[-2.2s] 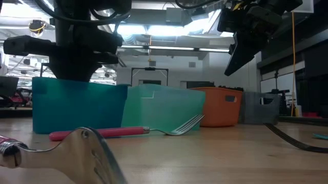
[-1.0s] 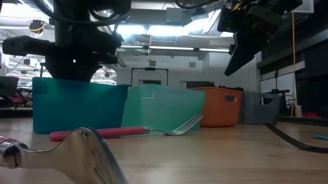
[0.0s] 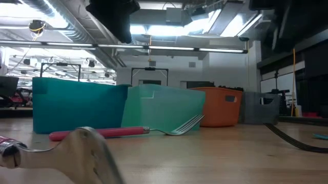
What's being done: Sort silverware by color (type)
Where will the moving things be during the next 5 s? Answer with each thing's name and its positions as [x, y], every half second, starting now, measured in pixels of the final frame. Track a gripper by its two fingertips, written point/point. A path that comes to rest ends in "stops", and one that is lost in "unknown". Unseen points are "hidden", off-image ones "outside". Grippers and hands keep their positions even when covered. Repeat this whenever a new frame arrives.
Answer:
dark teal fork: [310, 145] [310, 145] [310, 145] [310, 145] [310, 145] [310, 145] [310, 145] [309, 146] [309, 146] [290, 120] [264, 100]
robot's left gripper: [129, 44]/[125, 43] [134, 41]/[130, 41] [133, 41]/[130, 41] [133, 41]/[130, 41] [133, 41]/[130, 41] [136, 40]/[132, 39] [136, 40]/[132, 39] [136, 40]/[132, 39] [136, 40]/[132, 39] [133, 32]/[129, 30] [109, 5]/[105, 1]
robot's right gripper: [288, 37]/[281, 47] outside outside outside outside outside outside outside outside outside [245, 95]/[245, 95]

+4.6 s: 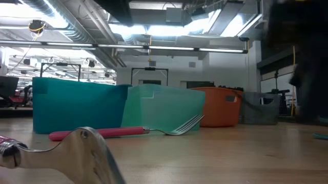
dark teal fork: [287, 116] [260, 98] [202, 43] [146, 28] [98, 34] [86, 60] hidden hidden hidden hidden hidden
robot's left gripper: [131, 27]/[127, 25] [105, 3]/outside outside outside outside outside outside outside outside outside outside
robot's right gripper: [310, 119]/[310, 119] [240, 92]/[240, 92] [186, 35]/[186, 35] [137, 21]/[137, 21] [82, 21]/[82, 21] [77, 52]/[77, 52] [79, 55]/[79, 55] [79, 56]/[83, 59] [79, 55]/[84, 60] [80, 53]/[85, 58] [117, 25]/[120, 30]

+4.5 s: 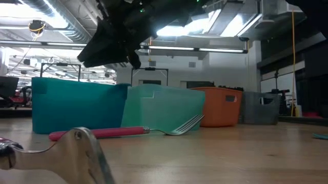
robot's right gripper: [80, 53]/[85, 58] [117, 25]/[120, 30] [171, 41]/[171, 42] [213, 47]/[212, 47] [240, 40]/[238, 41] [248, 25]/[246, 27] stops

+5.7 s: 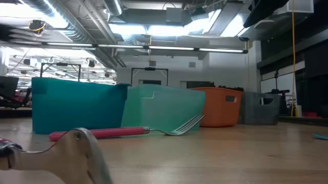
orange-handled metal fork: [6, 33] [76, 43] [140, 52] [181, 54] [217, 54] [228, 57] [237, 72] [238, 83] [236, 85] [233, 90] [232, 93]
robot's left gripper: outside [65, 39]/[65, 39] [139, 59]/[139, 59] [192, 60]/[192, 60] [210, 58]/[209, 58] [222, 62]/[222, 62] [234, 74]/[234, 74] [233, 85]/[233, 85] [231, 89]/[231, 89] [228, 93]/[228, 94] [227, 95]/[227, 95]

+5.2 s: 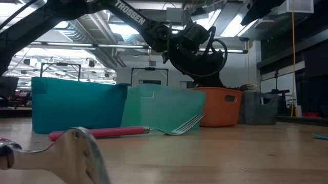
robot's left gripper: [227, 95]/[227, 95] [227, 95]/[227, 95] [228, 93]/[227, 94] [228, 92]/[228, 92] [229, 90]/[228, 93] [229, 90]/[228, 93] [233, 78]/[233, 82] [222, 64]/[222, 66] [194, 44]/[193, 46] [158, 45]/[157, 45] [149, 56]/[148, 55]

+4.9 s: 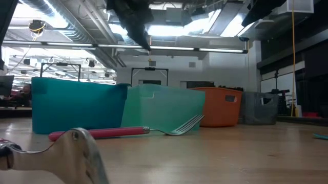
teal-handled metal utensil: hidden hidden hidden hidden hidden hidden hidden hidden [137, 45] [129, 21] [103, 39]
robot's left gripper: [151, 51]/[150, 50] [146, 83]/[144, 84] [142, 99]/[140, 100] [140, 112]/[137, 113] [138, 117]/[135, 119] [137, 119]/[134, 121] [136, 119]/[135, 120] [137, 90]/[137, 90] [142, 47]/[142, 47] [132, 24]/[131, 24] [102, 45]/[101, 45]

